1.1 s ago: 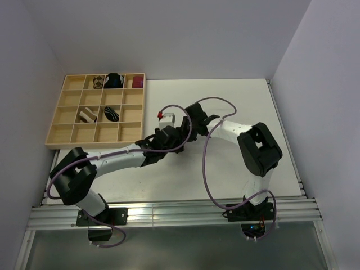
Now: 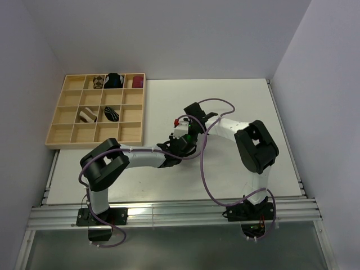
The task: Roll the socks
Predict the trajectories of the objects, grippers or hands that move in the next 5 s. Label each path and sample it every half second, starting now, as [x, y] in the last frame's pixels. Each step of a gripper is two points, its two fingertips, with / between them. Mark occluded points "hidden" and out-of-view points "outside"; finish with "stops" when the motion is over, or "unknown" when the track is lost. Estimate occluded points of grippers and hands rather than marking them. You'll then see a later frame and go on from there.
robot's left gripper: [178, 146]/[183, 147] [179, 145]/[181, 145] [175, 142]/[178, 142] [155, 114]/[158, 113] [128, 102]/[131, 102] [132, 110]/[135, 110] [131, 114]/[134, 114] [132, 116]/[135, 115] [127, 118]/[137, 114] [123, 108]/[132, 103] [131, 114]/[133, 114]
robot's right gripper: [178, 142]/[181, 143] [178, 132]/[188, 137] [208, 115]/[218, 123] [212, 124]/[223, 131] [212, 131]/[223, 136] stops

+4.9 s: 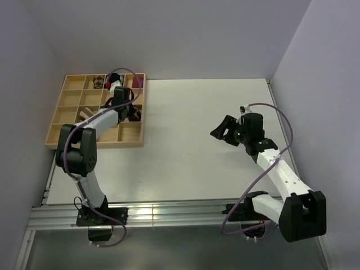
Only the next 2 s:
robot's left gripper: [130, 111]/[132, 110] [126, 113]/[133, 109] [68, 98]/[88, 85] [15, 145]/[35, 127] [22, 148]/[42, 130]
robot's right gripper: [211, 133]/[222, 137] [216, 131]/[227, 135] [239, 109]/[254, 114] [279, 125]/[302, 132] [275, 125]/[298, 132]

